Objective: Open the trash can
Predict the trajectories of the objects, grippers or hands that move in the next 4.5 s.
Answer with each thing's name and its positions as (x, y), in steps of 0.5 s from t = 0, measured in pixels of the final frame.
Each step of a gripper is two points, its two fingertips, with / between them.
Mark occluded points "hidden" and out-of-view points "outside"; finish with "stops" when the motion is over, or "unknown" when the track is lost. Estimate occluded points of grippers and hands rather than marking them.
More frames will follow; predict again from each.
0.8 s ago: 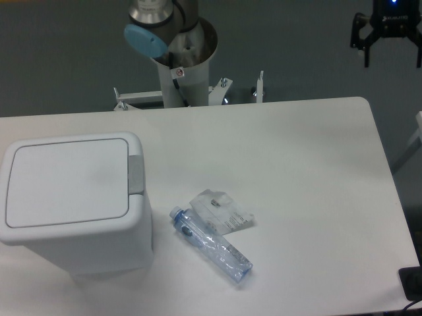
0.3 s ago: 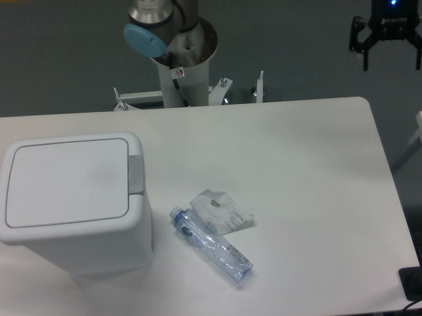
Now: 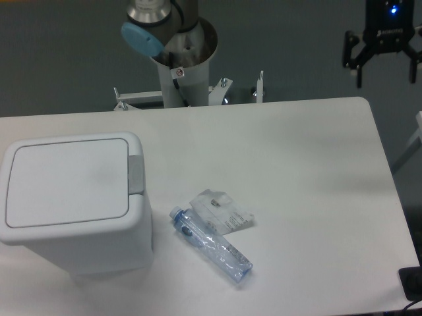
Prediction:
gripper: (412, 80)/(362, 86) (336, 142)/(291, 152) (237, 170)/(192, 169) (211, 172)/(167, 170) (185, 184)/(139, 181) (182, 186)/(136, 183) (182, 186)/(136, 183) (185, 186)/(139, 183) (189, 186)/(144, 184) (208, 181)/(159, 179)

